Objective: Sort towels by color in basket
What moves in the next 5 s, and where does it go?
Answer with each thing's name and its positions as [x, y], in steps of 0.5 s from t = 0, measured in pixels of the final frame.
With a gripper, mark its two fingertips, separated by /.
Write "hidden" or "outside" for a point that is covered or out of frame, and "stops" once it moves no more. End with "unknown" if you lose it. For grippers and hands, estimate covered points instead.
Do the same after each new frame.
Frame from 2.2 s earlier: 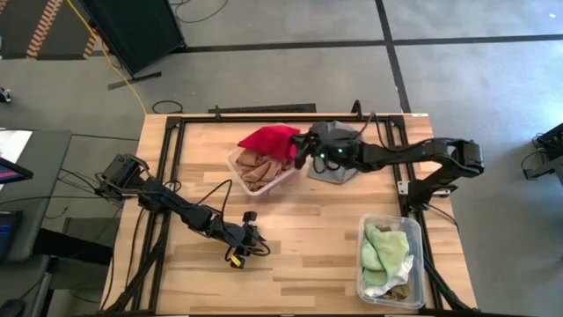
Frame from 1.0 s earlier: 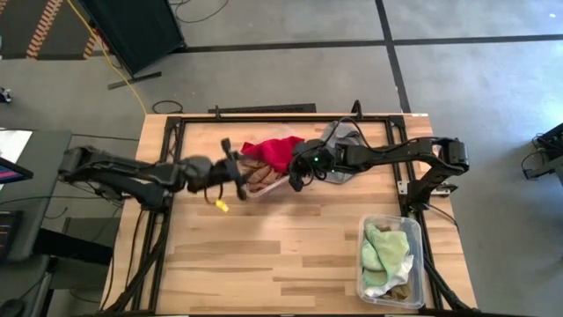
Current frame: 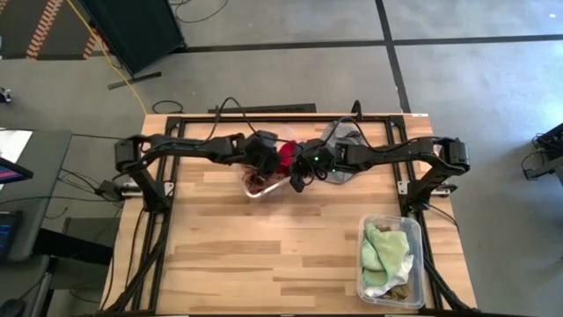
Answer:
red towel: [274, 156] [273, 159] [272, 159] [270, 159] [268, 160] [267, 160] [265, 163] [264, 166] stops
gray towel: [336, 155] [336, 155] [336, 155] [336, 155] [336, 155] [336, 155] [333, 160] [329, 165] [325, 175] [327, 177] [339, 196]
clear plastic basket with tan towel: [267, 160] [264, 162] [261, 163] [259, 164] [257, 165] [257, 165] [256, 166] [254, 168] stops
robot's left gripper: [279, 159]/[277, 166] [276, 164]/[273, 171] [271, 163]/[268, 170] [268, 149]/[267, 158] [261, 175]/[258, 184] [259, 209]/[255, 218] [256, 229]/[251, 236] [251, 242]/[245, 249] [250, 241]/[244, 248] [255, 238]/[250, 245] [257, 238]/[252, 245]
robot's right gripper: [286, 171]/[286, 170] [289, 169]/[290, 166] [305, 164]/[310, 153] [321, 160]/[330, 152] [327, 159]/[337, 153] [335, 163]/[349, 156] [330, 171]/[344, 164] [327, 184]/[329, 183] [327, 192]/[328, 192] [333, 184]/[334, 183] [343, 193]/[343, 192]

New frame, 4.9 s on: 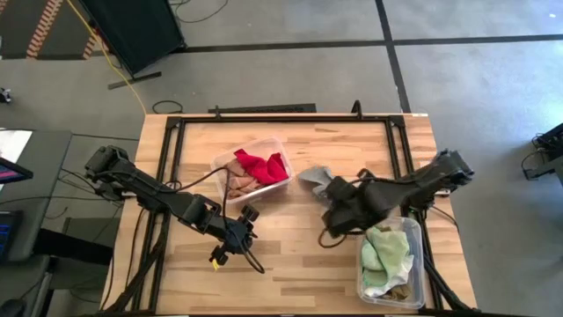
gray towel: [335, 193] [353, 207] [370, 222] [388, 236] [387, 242] [386, 248] [387, 248] [386, 248] [387, 246] [386, 247] [384, 250]
robot's left gripper: [257, 238]/[251, 245] [257, 238]/[252, 245] [260, 239]/[255, 247] [284, 231]/[281, 240] [316, 233]/[311, 246] [347, 221]/[344, 241] [356, 208]/[357, 227] [358, 215]/[357, 219] [365, 210]/[365, 210] [375, 229]/[375, 229] [371, 261]/[371, 261]
robot's right gripper: [339, 191]/[339, 191] [370, 203]/[371, 202] [403, 208]/[403, 208] [405, 243]/[405, 242] [395, 265]/[395, 264] [391, 268]/[391, 267] [388, 268]/[388, 267] stops

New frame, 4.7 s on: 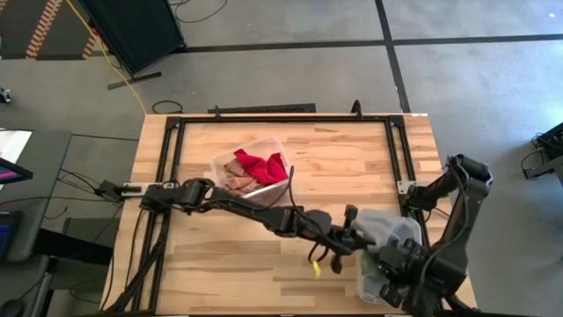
robot's left gripper: [374, 245]/[374, 245] [369, 263]/[369, 263] [367, 262]/[367, 262] [367, 263]/[367, 263] [364, 265]/[364, 265] [366, 259]/[366, 259] [369, 254]/[369, 254] [371, 253]/[371, 254] [370, 257]/[370, 257] [367, 256]/[365, 260] [365, 248]/[358, 261]
robot's right gripper: [386, 271]/[387, 270] [387, 268]/[388, 265] [385, 269]/[392, 253] [378, 269]/[384, 250] [369, 260]/[373, 240] [367, 262]/[370, 241] [365, 260]/[368, 239] [364, 258]/[368, 238] [367, 246]/[370, 235] [374, 244]/[375, 244] [394, 262]/[394, 262]

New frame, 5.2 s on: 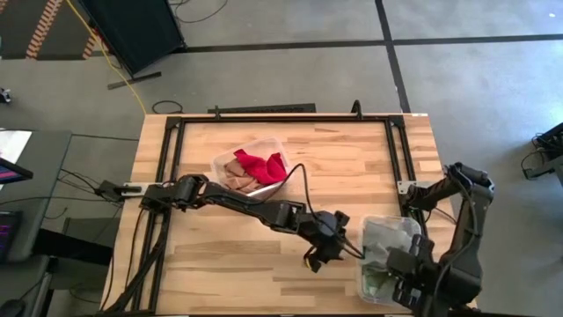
robot's left gripper: [353, 247]/[345, 259] [317, 246]/[310, 256] [311, 252]/[304, 261] [310, 251]/[303, 261] [311, 247]/[304, 257] [311, 245]/[304, 255] [304, 241]/[298, 251] [304, 236]/[297, 247] [300, 229]/[292, 241] [282, 213]/[275, 227] [248, 184]/[245, 200]
robot's right gripper: [396, 265]/[397, 264] [380, 271]/[381, 270] [381, 260]/[381, 260] [376, 255]/[376, 254] [381, 256]/[381, 255] [373, 260]/[373, 259] [373, 260]/[372, 255] [385, 257]/[380, 245] [395, 245]/[386, 233] [402, 234]/[391, 220] [410, 219]/[399, 204]

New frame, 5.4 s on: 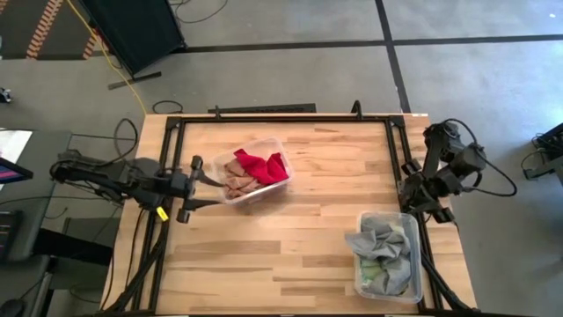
robot's left gripper: [224, 186]/[221, 201] [217, 189]/[214, 203] [218, 190]/[214, 204] [219, 195]/[215, 209] [221, 199]/[217, 212] [222, 201]/[218, 214] [222, 202]/[218, 215] [223, 203]/[219, 216] [223, 203]/[219, 216] [224, 194]/[222, 207] [224, 195]/[221, 208]
robot's right gripper: [408, 215]/[399, 201] [397, 218]/[390, 207] [389, 211]/[385, 200] [395, 227]/[388, 217] [388, 239]/[383, 229] [384, 229]/[382, 223] [365, 200]/[365, 197] [361, 164]/[362, 161] [351, 183]/[351, 180] stops

